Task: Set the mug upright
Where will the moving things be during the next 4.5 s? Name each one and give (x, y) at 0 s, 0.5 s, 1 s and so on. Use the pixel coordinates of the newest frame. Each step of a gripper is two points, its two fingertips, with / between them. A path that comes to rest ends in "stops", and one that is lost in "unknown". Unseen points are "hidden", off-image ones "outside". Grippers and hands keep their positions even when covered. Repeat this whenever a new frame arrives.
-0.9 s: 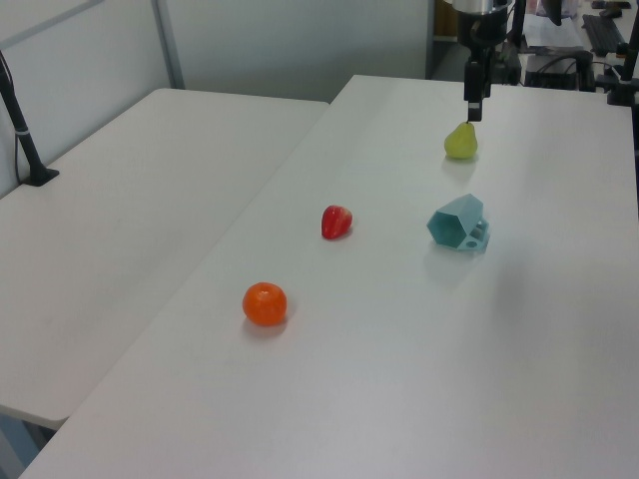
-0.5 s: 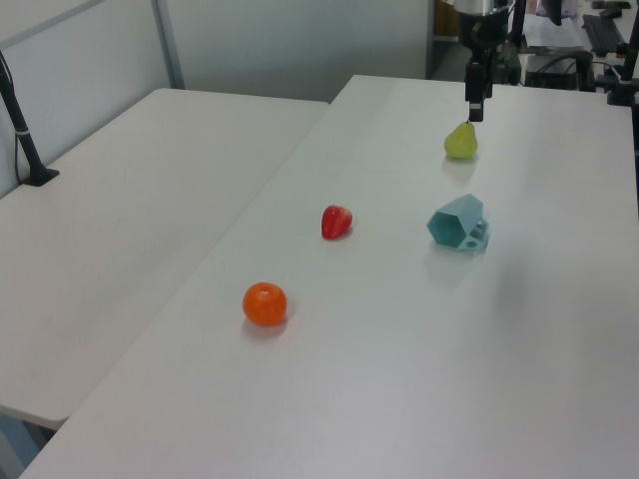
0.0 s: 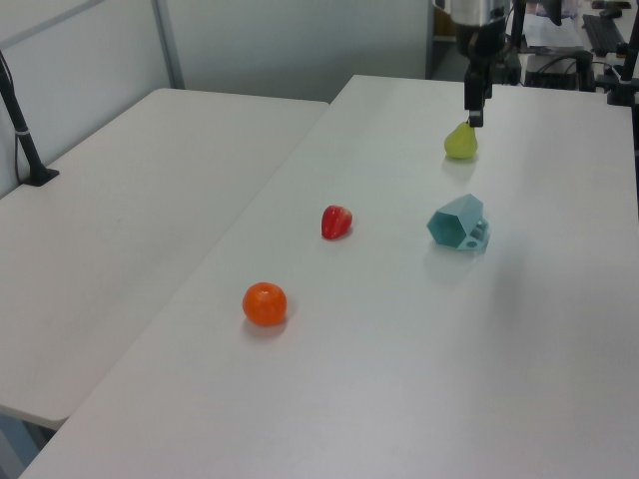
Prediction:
teal hexagonal mug: (458, 224) (458, 224) (458, 224) (463, 218) (466, 200) (462, 196) (432, 224) (429, 241) stops
robot gripper: (475, 127)/(485, 99) (462, 193)/(471, 175) (455, 227)/(464, 209) (459, 226)/(465, 212) (463, 204)/(467, 196) (460, 199)/(463, 190) (428, 214)/(430, 206) (421, 229)/(423, 217) (424, 219)/(427, 200) (448, 153)/(456, 130)

